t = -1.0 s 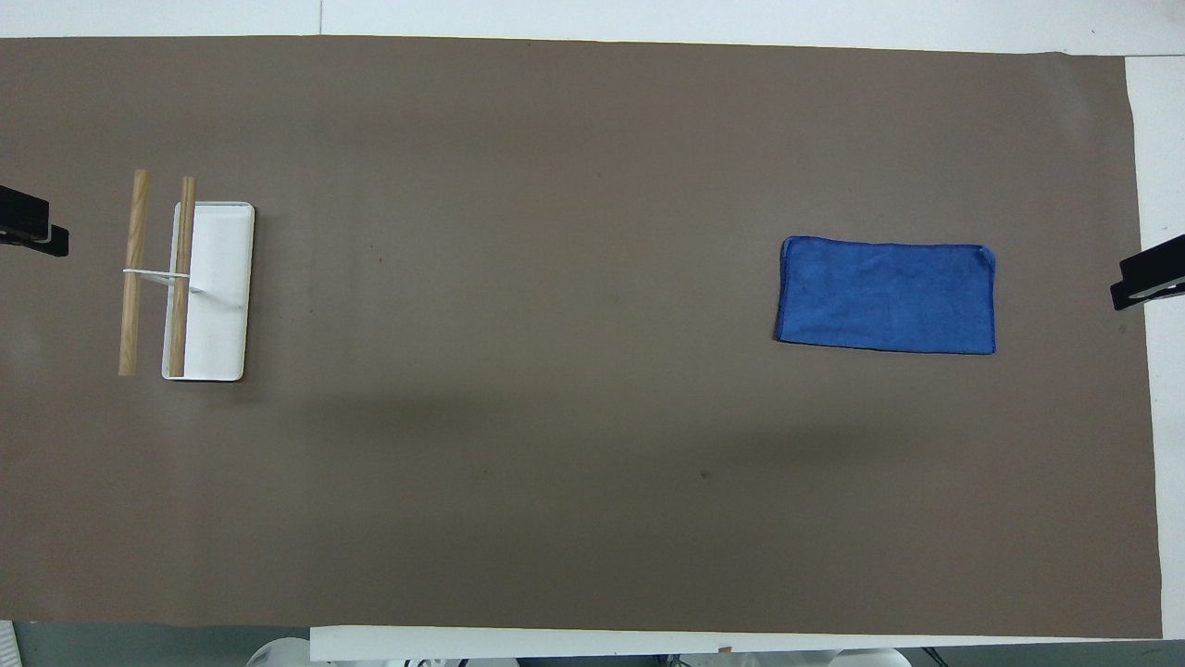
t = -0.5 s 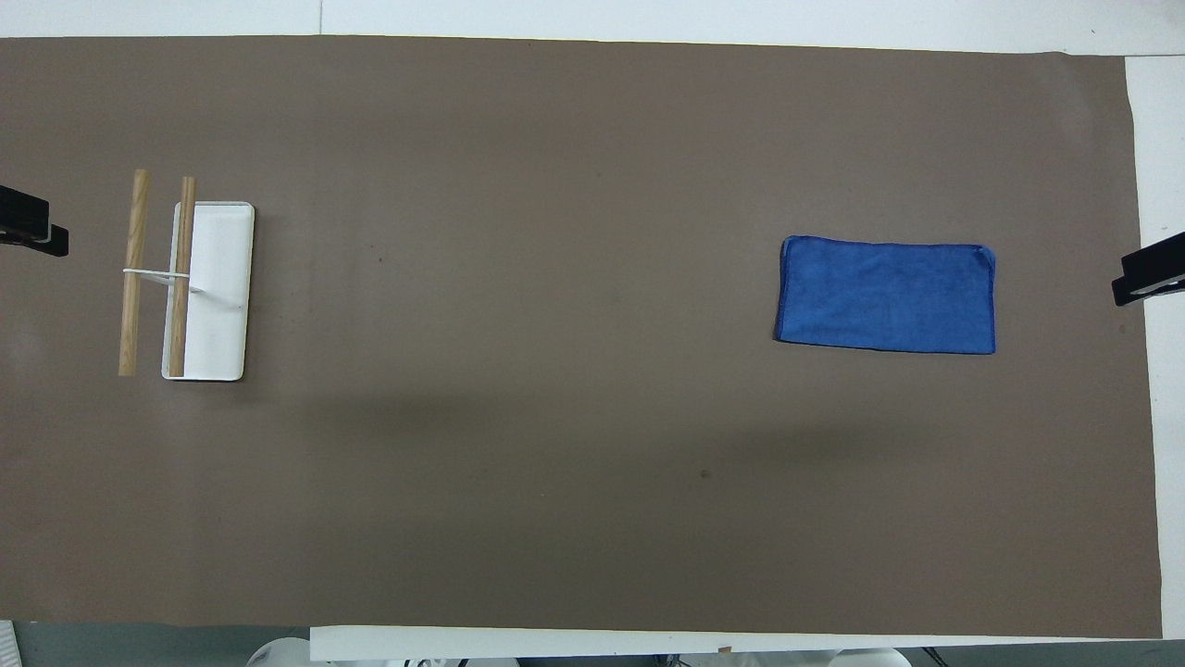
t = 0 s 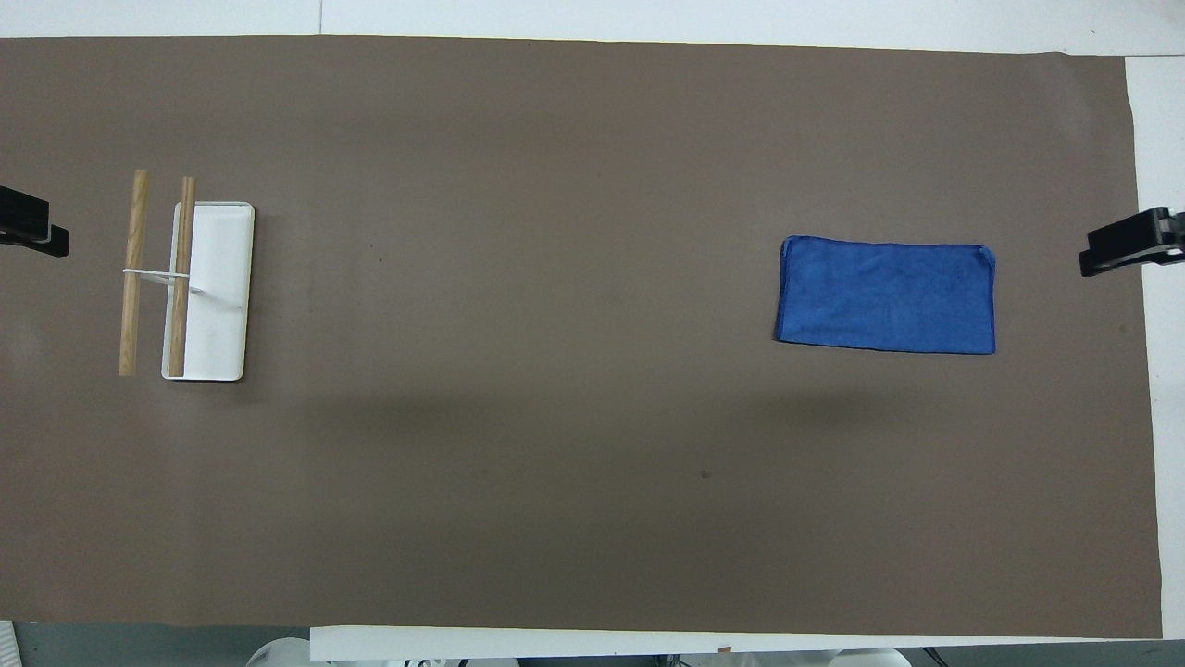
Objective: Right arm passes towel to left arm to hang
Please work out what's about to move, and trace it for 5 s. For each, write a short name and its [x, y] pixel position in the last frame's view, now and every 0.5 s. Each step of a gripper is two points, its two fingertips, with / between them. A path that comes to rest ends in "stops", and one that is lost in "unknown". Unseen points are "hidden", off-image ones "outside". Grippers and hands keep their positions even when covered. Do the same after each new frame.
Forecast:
blue towel: [887, 296] [887, 296] [887, 296] [887, 296] [885, 294] [866, 286] [785, 261] [624, 261] [497, 288] [468, 298] [468, 297]
robot's left gripper: [52, 243]/outside [52, 243]/outside [52, 243]/outside [52, 243]/outside [52, 243]/outside [52, 243]/outside [41, 272]/outside [179, 233]/[100, 300] [371, 197]/[333, 278] [430, 246]/[394, 314] [423, 271]/[409, 298]
robot's right gripper: outside/[1094, 265] [952, 241]/[879, 245] [914, 284]/[854, 286] [907, 296]/[853, 296] [884, 296]/[867, 296] [884, 281]/[874, 281] [793, 242]/[783, 238] [648, 238]/[640, 229] [533, 263]/[526, 252] [506, 274]/[499, 263] [504, 273]/[497, 262]

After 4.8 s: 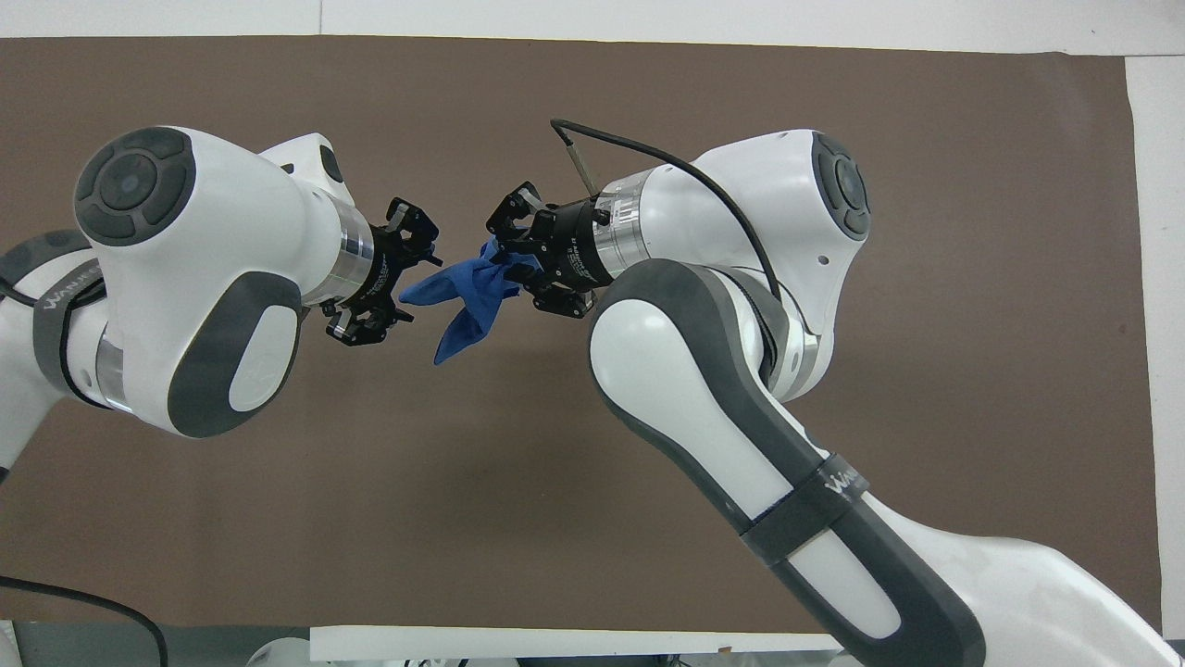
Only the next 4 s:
blue towel: [465, 298] [473, 296] [431, 271] [296, 260] [174, 259] [136, 258] [163, 262] [181, 263] [181, 263]
robot's left gripper: [427, 259]/[401, 310] [413, 280]/[412, 282] [398, 251]/[398, 253] [230, 214]/[229, 216] [38, 217]/[37, 219] outside outside outside outside
robot's right gripper: [504, 273]/[497, 262] [504, 273]/[497, 261] [598, 259]/[544, 213] [913, 195]/[836, 184] outside/[1086, 229] outside/[1071, 301] [1183, 314]/[1071, 322] [1179, 322]/[1068, 331] [1176, 324]/[1064, 333]

